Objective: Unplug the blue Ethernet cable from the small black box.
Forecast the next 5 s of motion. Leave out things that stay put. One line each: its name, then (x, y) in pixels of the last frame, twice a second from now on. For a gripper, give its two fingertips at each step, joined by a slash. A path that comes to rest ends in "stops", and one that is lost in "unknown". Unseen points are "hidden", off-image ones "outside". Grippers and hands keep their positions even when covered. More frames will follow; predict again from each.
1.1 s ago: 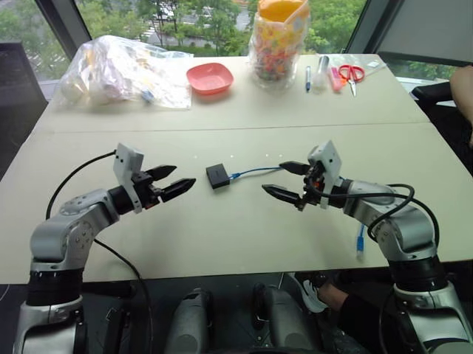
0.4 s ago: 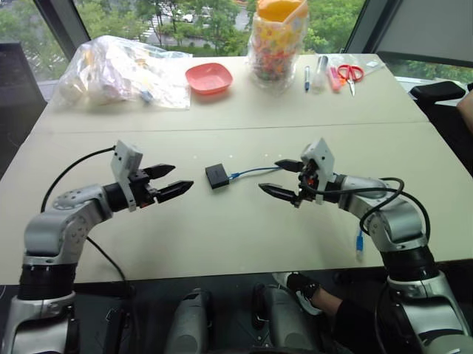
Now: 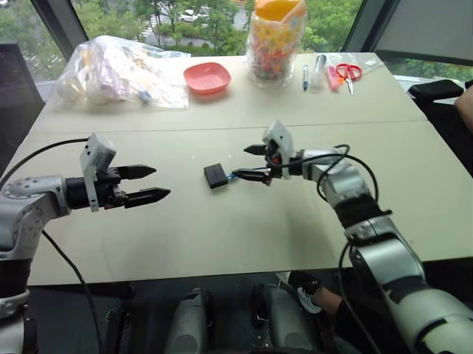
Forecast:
small black box: (217, 176) (217, 176) (221, 165) (225, 145) (216, 131) (218, 136) (218, 134) (217, 131) (214, 115) (222, 120) (224, 121)
blue Ethernet cable: (313, 184) (313, 184) (313, 181) (313, 175) (311, 166) (312, 169) (312, 168) (311, 165) (312, 151) (319, 150) (320, 151)
left gripper: (157, 170)/(171, 191) (152, 181)/(170, 201) (157, 171)/(174, 188) (176, 146)/(189, 157) (210, 120)/(217, 123) (217, 118)/(222, 120) (215, 126)/(220, 129) (214, 123)/(218, 126) (210, 107)/(213, 108) (219, 111)/(222, 112) (221, 112)/(224, 113)
right gripper: (243, 150)/(231, 173) (235, 162)/(228, 186) (237, 161)/(235, 177) (239, 150)/(238, 154) (232, 136)/(232, 140) (234, 140)/(233, 144) (235, 137)/(233, 145) (234, 135)/(230, 153) (236, 141)/(227, 143) (246, 125)/(242, 126) (239, 126)/(236, 126)

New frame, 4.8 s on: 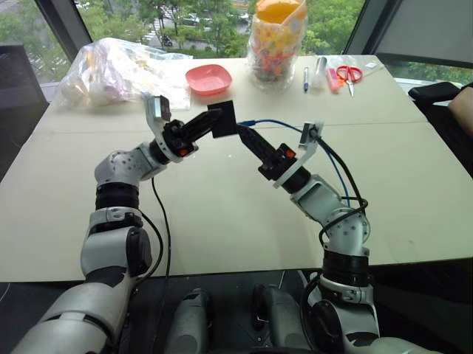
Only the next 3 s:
small black box: (222, 119) (224, 123) (220, 122) (208, 122) (235, 134) (249, 143) (262, 148)
blue Ethernet cable: (319, 150) (323, 152) (336, 150) (395, 151) (375, 171) (370, 180) (370, 181)
left gripper: (220, 111)/(222, 111) (221, 114)/(224, 115) (217, 113)/(220, 114) (205, 116)/(208, 118) (232, 127)/(236, 131) (248, 136)/(253, 142) (239, 134)/(254, 149)
right gripper: (239, 125)/(236, 125) (240, 126)/(237, 127) (253, 118)/(250, 119) (315, 87)/(311, 89) (305, 120)/(301, 122) (292, 145)/(273, 151) (301, 147)/(278, 154)

